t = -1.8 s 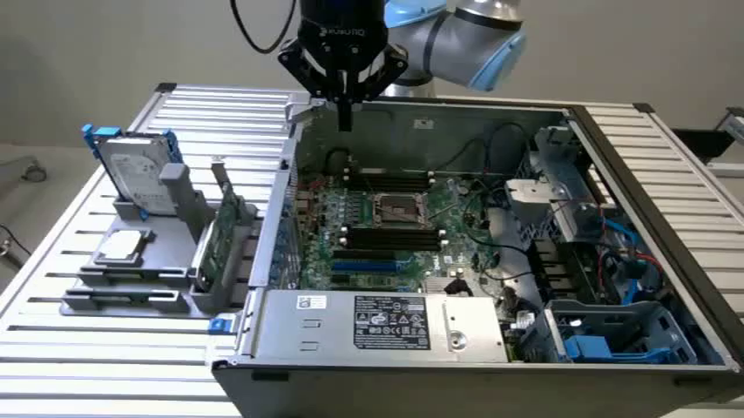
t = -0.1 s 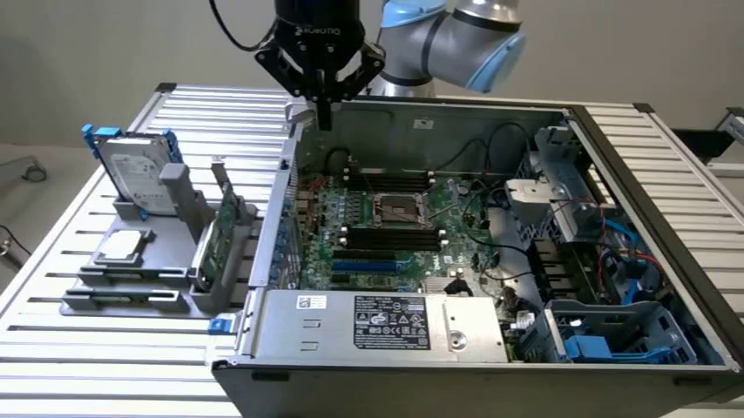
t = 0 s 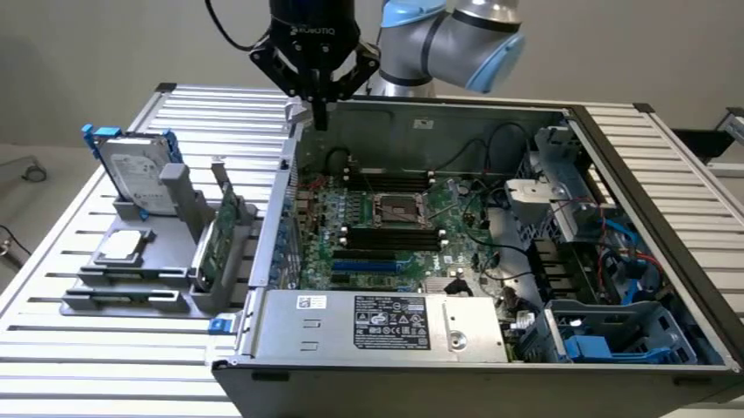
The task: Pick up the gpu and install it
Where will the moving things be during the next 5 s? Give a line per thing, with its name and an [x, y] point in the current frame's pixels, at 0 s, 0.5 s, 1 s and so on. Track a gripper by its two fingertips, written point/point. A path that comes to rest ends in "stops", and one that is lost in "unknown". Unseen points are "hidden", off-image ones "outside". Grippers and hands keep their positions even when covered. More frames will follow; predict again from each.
gripper: [321, 125]/[321, 125] [299, 125]/[299, 125] [278, 124]/[277, 124] [255, 123]/[255, 123] [233, 123]/[232, 123] [212, 125]/[212, 125] [202, 127]/[201, 127] [200, 129]/[199, 129] stops

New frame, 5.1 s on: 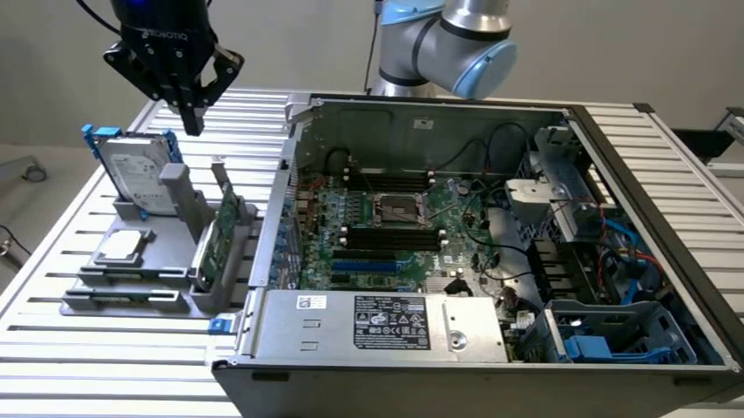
gripper: [195, 131]/[195, 131] [196, 131]/[195, 131] [204, 132]/[186, 131] [209, 134]/[180, 131] [205, 141]/[176, 138] [204, 149]/[175, 147] [204, 160]/[175, 157] [204, 170]/[175, 168] [205, 178]/[177, 176] [207, 184]/[179, 183] [209, 190]/[181, 188]

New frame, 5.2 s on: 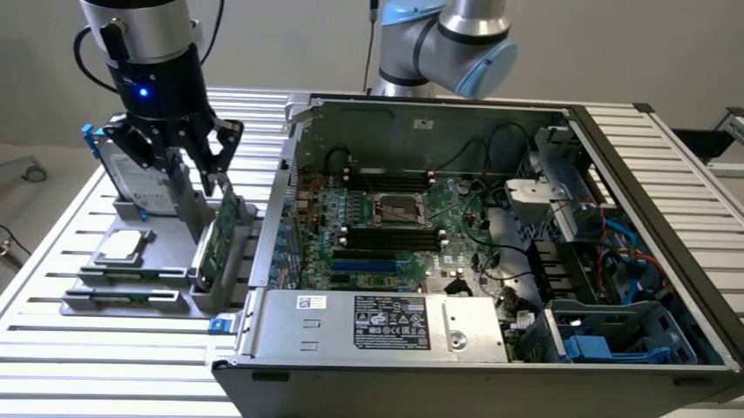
gripper: [209, 192]/[182, 191] [211, 197]/[184, 196] [213, 202]/[186, 201] [215, 207]/[188, 207] [216, 212]/[190, 212] [218, 217]/[192, 217] [219, 222]/[194, 222] [221, 227]/[195, 227] stops

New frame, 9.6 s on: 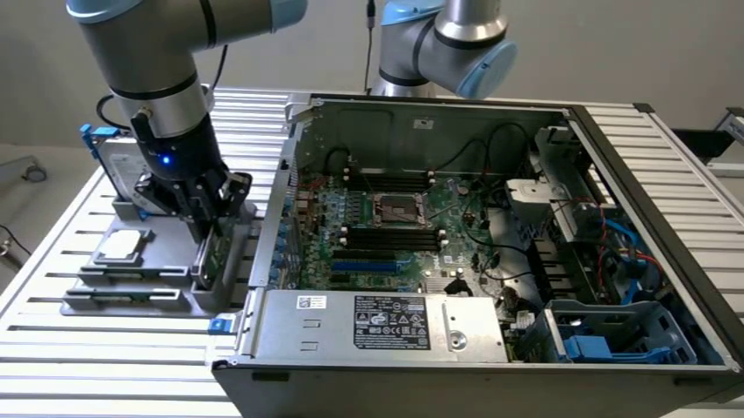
green graphics card: [215, 239] [215, 239] [215, 239] [215, 239] [215, 237] [214, 235] [213, 232] [211, 229] [209, 222] [206, 210] [203, 199]
gripper: [219, 231]/[207, 231] [220, 231]/[207, 231] [220, 230]/[207, 230] [220, 228]/[207, 228] [220, 225]/[208, 225] [220, 222]/[207, 222] [219, 218]/[206, 218] [218, 214]/[205, 214] [216, 208]/[203, 208] [212, 195]/[198, 195] [207, 182]/[193, 182]

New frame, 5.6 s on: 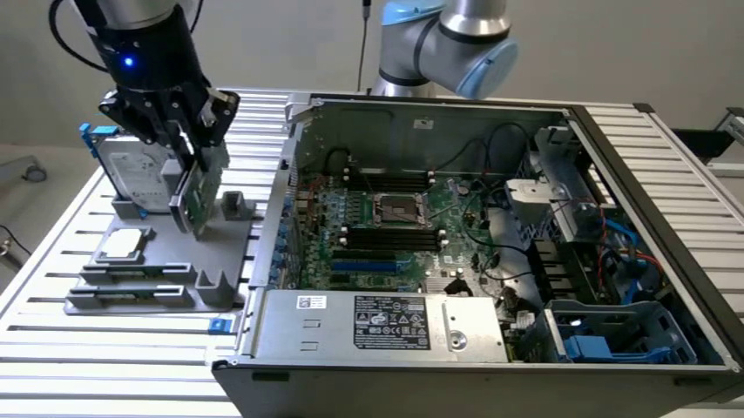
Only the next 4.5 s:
green graphics card: [199, 185] [206, 171] [215, 156] [226, 140] [243, 131] [262, 127] [282, 130] [304, 138] [328, 146] [352, 154]
gripper: [205, 166]/[190, 166] [213, 152]/[197, 152] [222, 137]/[206, 137] [234, 121]/[218, 120] [252, 105]/[235, 105] [272, 105]/[255, 104] [294, 110]/[277, 109] [316, 118]/[300, 117] [338, 125]/[322, 125] [360, 133]/[344, 132]

